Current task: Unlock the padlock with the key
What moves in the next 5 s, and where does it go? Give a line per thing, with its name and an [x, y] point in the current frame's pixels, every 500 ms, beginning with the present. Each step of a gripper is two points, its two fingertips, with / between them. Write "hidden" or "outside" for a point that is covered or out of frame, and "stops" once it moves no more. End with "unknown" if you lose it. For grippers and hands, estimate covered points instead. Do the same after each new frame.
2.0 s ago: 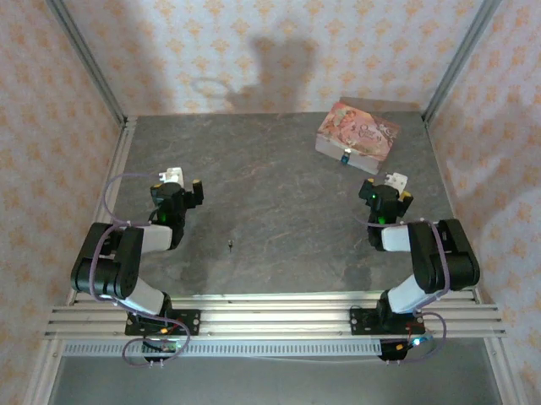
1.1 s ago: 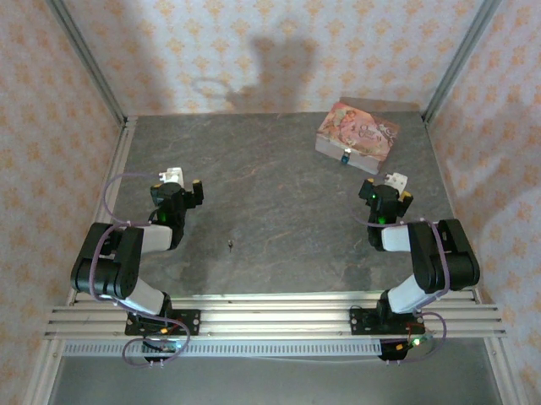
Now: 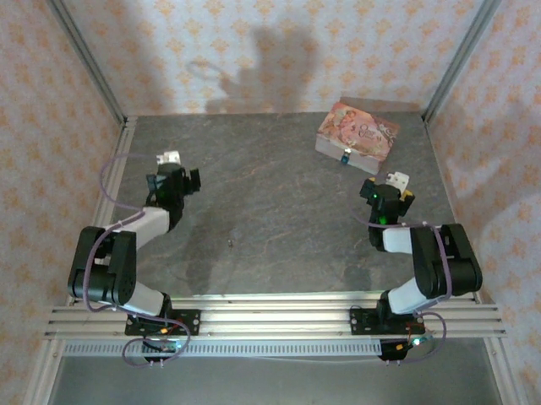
pink illustrated box: [357, 138] [357, 138] [357, 138] [357, 138] [357, 138] [357, 138] [357, 138] [355, 139] [346, 148] [333, 162] [328, 167]
small blue padlock: [345, 159] [345, 159] [345, 159] [345, 159] [345, 159] [345, 159] [345, 159] [342, 158] [331, 165] [319, 179] [317, 187]
robot's left gripper: [159, 175]/[189, 171] [214, 128]/[241, 124] [284, 130]/[302, 128] [300, 138]/[314, 133] [298, 146]/[312, 141] [283, 143]/[298, 138] [277, 157]/[292, 152] [273, 155]/[289, 151] [268, 158]/[284, 154] [266, 154]/[282, 150] [272, 161]/[288, 157]
robot's right gripper: [375, 180]/[403, 191] [392, 136]/[418, 154] [384, 164]/[403, 182] [381, 166]/[397, 182] [342, 126]/[362, 138] [333, 127]/[348, 136] [336, 135]/[351, 145] [340, 142]/[349, 148] [330, 149]/[336, 153] [314, 176]/[320, 179] [330, 184]/[350, 194]

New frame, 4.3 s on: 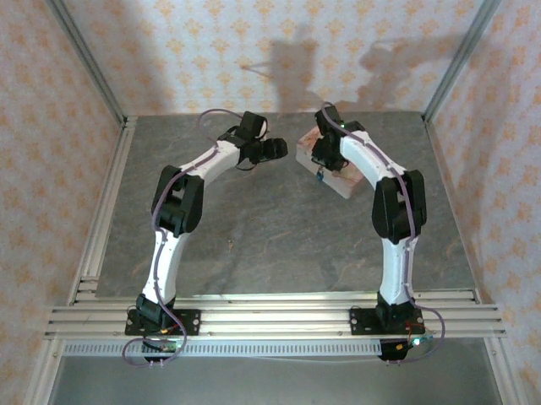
pink illustrated box: [335, 160] [330, 165] [326, 170] [321, 175] [287, 166] [260, 159] stops
small blue padlock: [320, 175] [318, 184] [316, 192] [314, 200] [287, 191] [264, 183] stops
robot's left gripper: [267, 155]/[283, 151] [269, 156]/[285, 152] [273, 168]/[289, 164] [285, 168]/[300, 165] [244, 169]/[259, 165] [218, 166]/[238, 161] [187, 207]/[207, 201] [211, 251]/[223, 246] [226, 243]/[233, 240] stops
robot's right gripper: [319, 163]/[325, 166] [314, 188]/[332, 194] [355, 191]/[375, 204] [343, 187]/[361, 199] [300, 167]/[318, 174] [281, 162]/[301, 169] [287, 171]/[308, 178] [285, 209]/[306, 213] [285, 218]/[305, 222] stops

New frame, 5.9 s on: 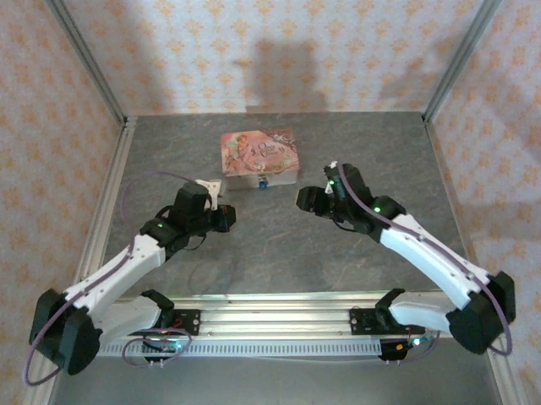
small metal key: hidden [244, 210] [252, 216] [257, 219] [260, 219] [267, 212] [275, 204] [270, 204] [265, 202] stops
robot's left gripper: [235, 213]/[235, 213] [245, 205]/[245, 206] [252, 215]/[252, 215] [258, 218]/[258, 218] [261, 218]/[261, 218] [261, 211]/[263, 220] [231, 197]/[248, 210] [234, 206]/[248, 210] [259, 197]/[262, 199] [262, 197]/[265, 199] [263, 198]/[263, 198]
robot's right gripper: [300, 198]/[315, 202] [278, 203]/[286, 204] [263, 208]/[266, 207] [259, 209]/[261, 207] [260, 214]/[261, 212] [262, 211]/[262, 210] [283, 187]/[284, 187] [268, 197]/[268, 197] [267, 194]/[267, 193] [266, 189]/[266, 189] [266, 189]/[266, 189]

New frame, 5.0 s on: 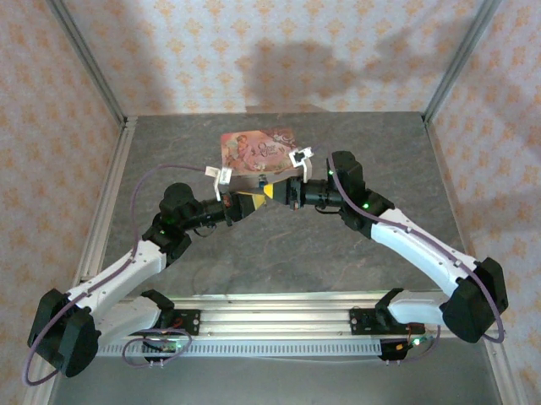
small metal key: [265, 199] [263, 199] [262, 199] [261, 199] [261, 199] [261, 198] [258, 200] [255, 202] [251, 203] [250, 201] [250, 198]
robot's left gripper: [263, 198]/[263, 198] [261, 200]/[261, 200] [261, 201]/[261, 201] [258, 197]/[260, 197] [258, 197]/[260, 199] [259, 199]/[259, 200] [258, 200]/[258, 200] [248, 205]/[248, 205] [246, 206]/[246, 206] [247, 201]/[247, 201] [247, 198]/[248, 198]
robot's right gripper: [266, 189]/[266, 189] [263, 190]/[265, 189] [261, 193]/[262, 193] [262, 194]/[262, 194] [262, 192]/[262, 192] [262, 191]/[262, 191] [262, 191]/[262, 191] [267, 189]/[277, 188] [252, 194]/[261, 193] [250, 193]/[250, 193] [250, 191]/[250, 191]

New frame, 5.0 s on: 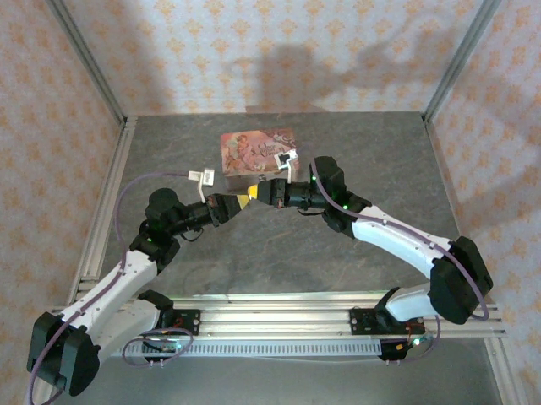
pink illustrated box: [260, 159] [260, 159] [260, 159] [260, 159] [263, 164] [269, 173] [274, 181] [276, 186] [275, 186] [274, 182] [275, 179]
small blue padlock: [263, 183] [263, 183] [263, 183] [263, 183] [265, 189] [270, 199] [273, 209] [275, 214] hidden hidden hidden
small metal key: [250, 198] [249, 198] [244, 198] hidden hidden hidden hidden hidden [228, 223] stops
robot's left gripper: [247, 198]/[248, 198] [248, 198]/[248, 198] [245, 202]/[245, 202] [215, 181]/[215, 181] [205, 167]/[205, 167] [226, 169]/[226, 169] [232, 188]/[232, 188] [224, 201]/[224, 201] [226, 225]/[226, 225] stops
robot's right gripper: [250, 191]/[250, 191] [248, 191]/[249, 191] [253, 190]/[262, 190] [283, 152]/[303, 159] [288, 153]/[306, 158] [295, 164]/[305, 167] [300, 187]/[315, 192] [298, 203]/[315, 206] [268, 216]/[284, 216] [267, 207]/[279, 208] [269, 206]/[279, 207]

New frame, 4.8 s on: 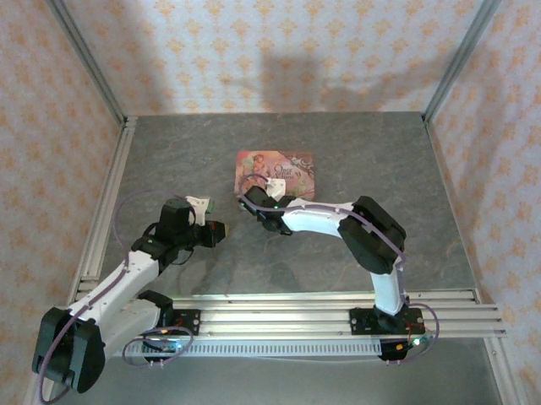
small metal key: [229, 227] [230, 227] [238, 227] [249, 219] [254, 217] [256, 214] [258, 212] [260, 210] stops
robot's left gripper: [226, 228]/[226, 228] [226, 229]/[226, 229] [234, 229]/[234, 229] [247, 222]/[247, 222] [252, 221]/[252, 221] [253, 215]/[253, 215] [254, 215]/[254, 215] [258, 212]/[258, 212] [257, 210]/[257, 210] stops
robot's right gripper: [268, 206]/[280, 207] [272, 204]/[277, 205] [269, 206]/[274, 206] [267, 208]/[271, 208] [266, 209]/[270, 210] [266, 205]/[269, 207] [265, 204]/[268, 205] stops

